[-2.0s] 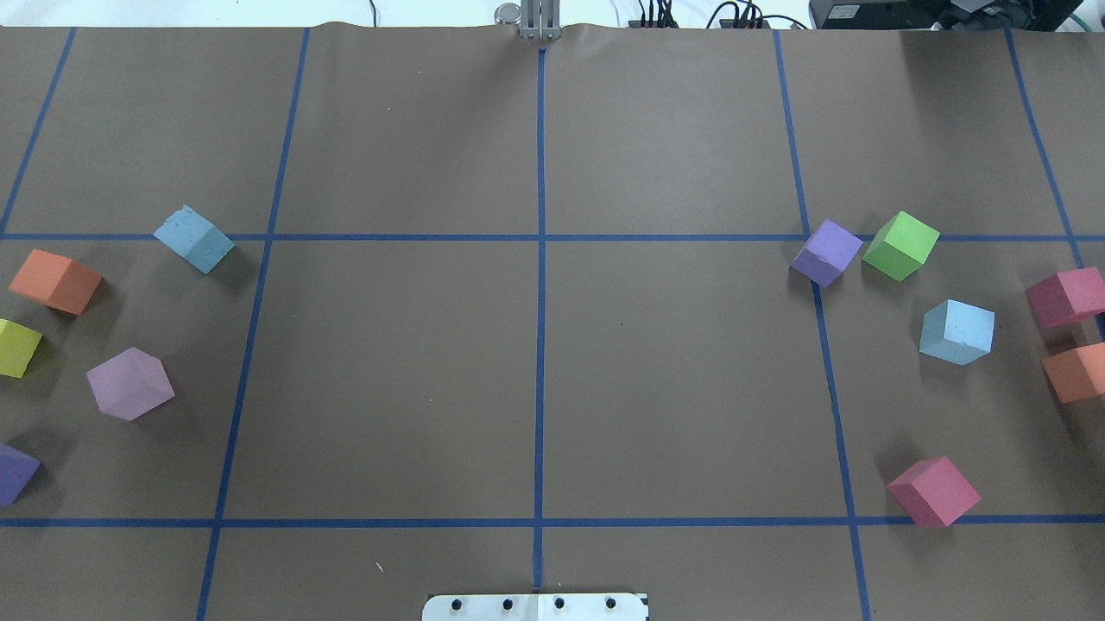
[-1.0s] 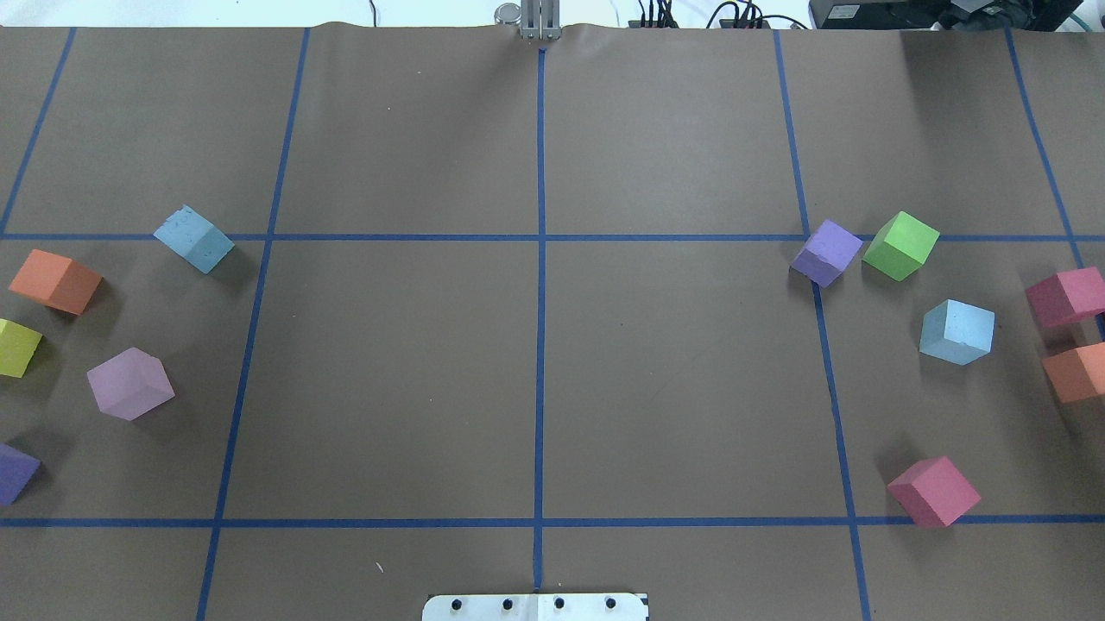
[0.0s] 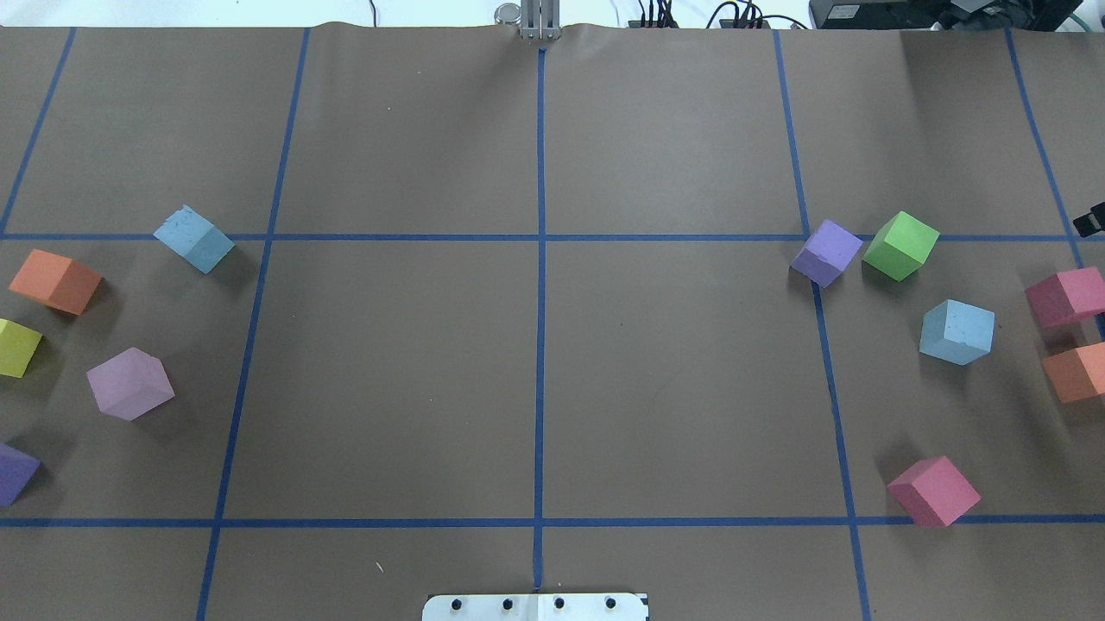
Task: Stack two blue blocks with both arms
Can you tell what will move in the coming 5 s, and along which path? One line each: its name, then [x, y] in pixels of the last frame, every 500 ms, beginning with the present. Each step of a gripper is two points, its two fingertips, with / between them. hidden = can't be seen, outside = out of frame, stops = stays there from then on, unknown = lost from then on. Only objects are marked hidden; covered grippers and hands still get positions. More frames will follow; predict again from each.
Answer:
robot's right gripper: [1082, 227]/outside [1039, 246]/[1103, 232] [1027, 252]/[1094, 240] [1020, 258]/[1089, 252] [1023, 276]/[1091, 269] [1002, 294]/[1067, 287] [960, 289]/[1026, 285] [949, 285]/[1010, 284] [947, 285]/[1008, 286] [945, 296]/[1007, 299] [943, 310]/[1005, 311]

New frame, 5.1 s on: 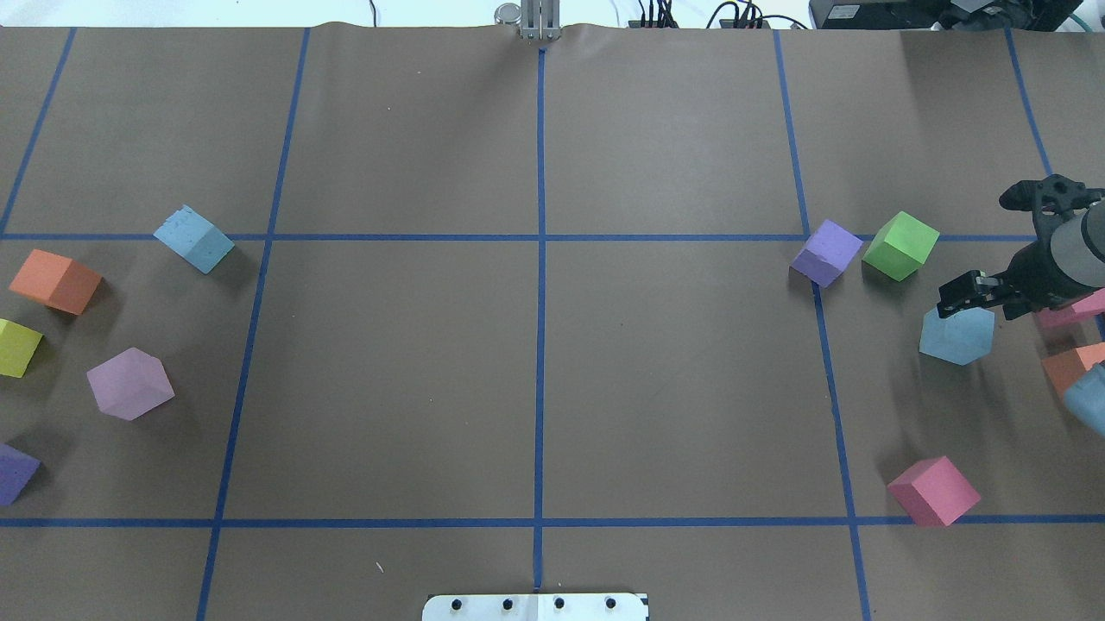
light blue block: [956, 331] [956, 331] [956, 331] [956, 331] [958, 332] [960, 333] [958, 331] [953, 330] [932, 323] [861, 320] [713, 310]
robot's right gripper: [943, 311]/[1005, 312] [940, 317]/[1002, 317] [938, 319]/[1000, 320] [941, 319]/[1003, 322] [936, 324]/[999, 327] [930, 334]/[987, 336] [931, 334]/[973, 334] [922, 328]/[962, 328] [889, 323]/[931, 322] [801, 316]/[845, 311] [692, 311]/[738, 303]

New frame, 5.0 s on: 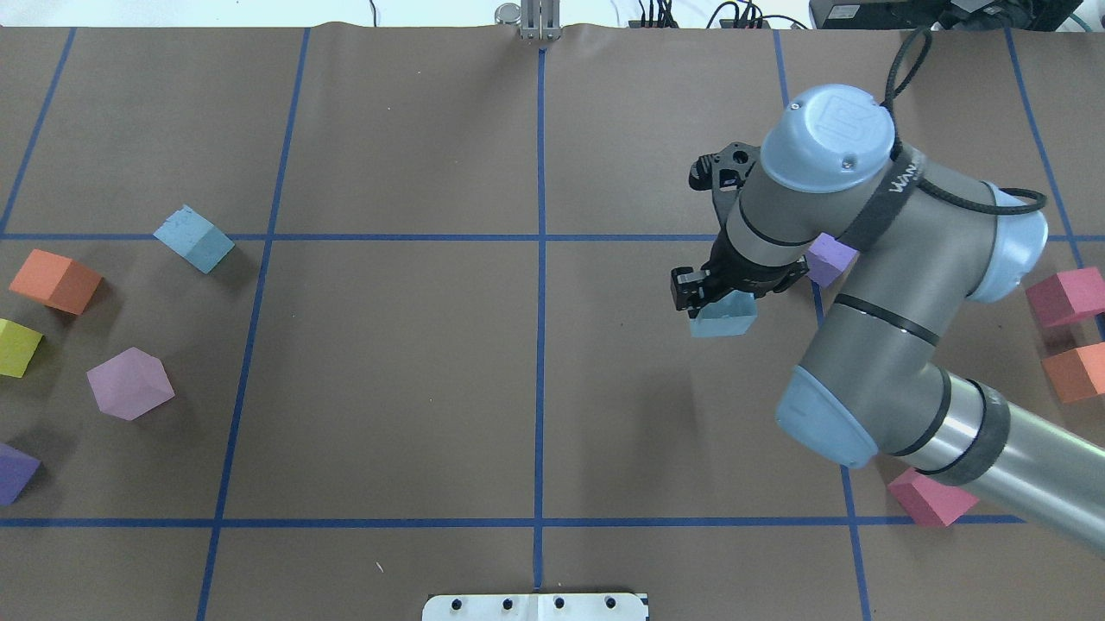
light blue block: [722, 310] [630, 309] [586, 311] [567, 318] [553, 325] [543, 335] [539, 343] stops
robot's left gripper: outside outside outside outside outside outside outside outside outside outside [56, 170]/[126, 166]
robot's right gripper: [700, 311]/[746, 302] [610, 310]/[655, 300] [564, 312]/[606, 306] [540, 322]/[581, 319] [531, 324]/[572, 323] [523, 342]/[564, 341] [520, 347]/[563, 345] [509, 340]/[573, 338] [520, 308]/[588, 306] [598, 261]/[669, 260] [722, 208]/[792, 204]

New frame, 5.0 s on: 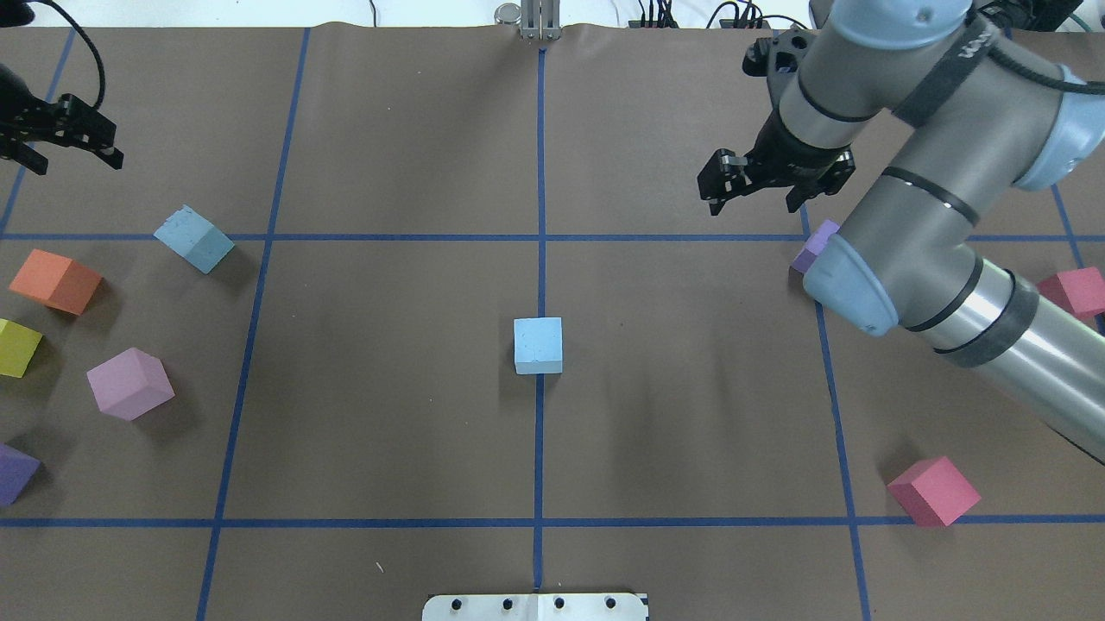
robot's left gripper: [45, 167]/[116, 163] [137, 184]/[200, 191] [156, 174]/[209, 198] [148, 183]/[200, 210] [160, 212]/[213, 234] [159, 218]/[211, 240] [158, 219]/[208, 243] [159, 220]/[209, 244] [163, 222]/[212, 246] [177, 220]/[226, 244] [174, 226]/[220, 250]
robot's right gripper: [712, 212]/[782, 209] [778, 185]/[848, 182] [802, 185]/[872, 180] [801, 187]/[871, 182] [799, 189]/[869, 184] [798, 191]/[868, 185] stops

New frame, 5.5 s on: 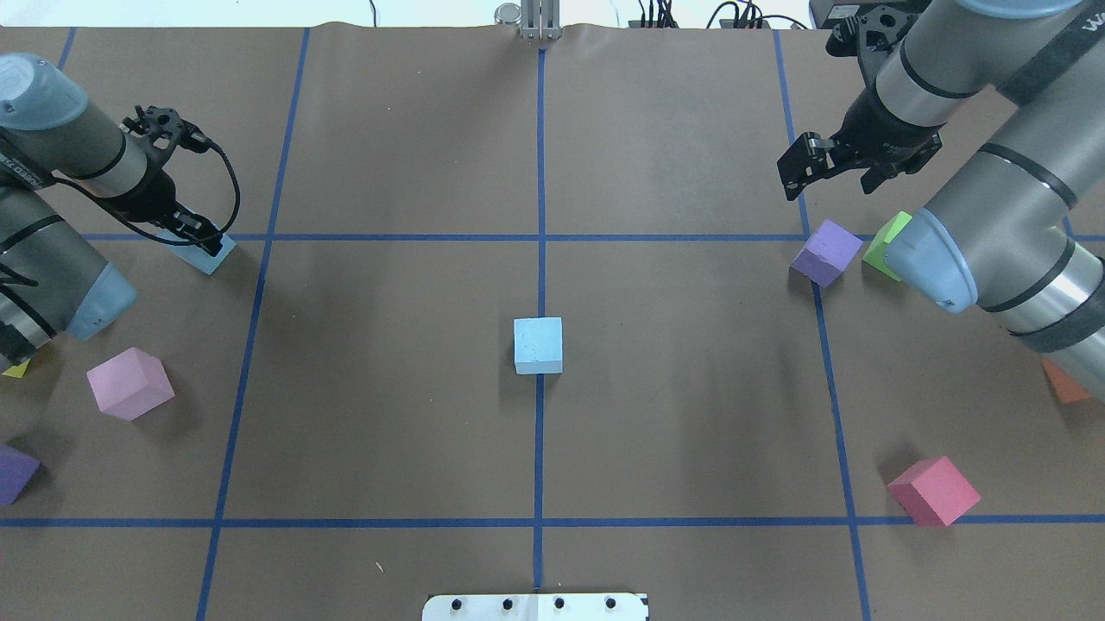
light blue block: [199, 242] [226, 242] [253, 242] [294, 246] [396, 269] [452, 280] [513, 302] [519, 313] [526, 320] [532, 323] [535, 323]
robot's left gripper: [182, 233]/[216, 250] [191, 229]/[223, 244] [232, 229]/[273, 234] [327, 265]/[375, 260] [389, 272]/[437, 264] [459, 282]/[507, 275] [490, 301]/[538, 297] [498, 316]/[545, 313] [502, 321]/[550, 320] [509, 322]/[557, 318] [503, 321]/[561, 316]

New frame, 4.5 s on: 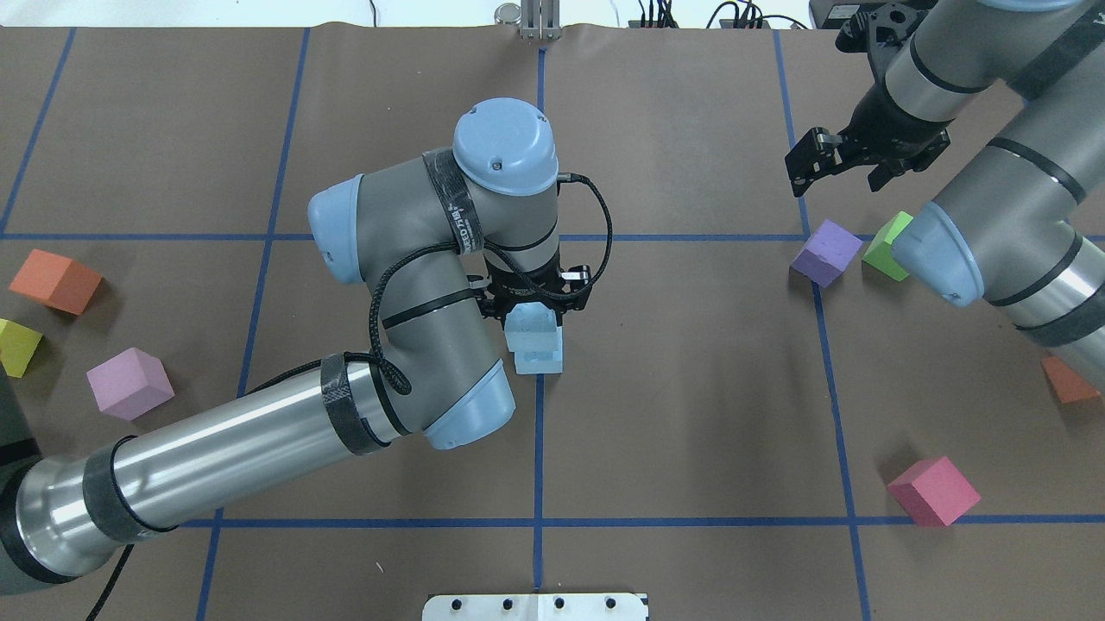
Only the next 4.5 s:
robot's left gripper: [509, 322]/[557, 318] [502, 321]/[562, 316] [502, 315]/[572, 310] [456, 296]/[529, 290] [353, 230]/[430, 231] [173, 132]/[250, 144] outside/[38, 95] outside outside outside
robot's right gripper: [798, 191]/[868, 185] [799, 190]/[869, 185] [799, 190]/[869, 185] [795, 189]/[865, 183] [823, 162]/[895, 158] [932, 120]/[1007, 113] [1009, 93]/[1084, 83] [1079, 93]/outside outside outside

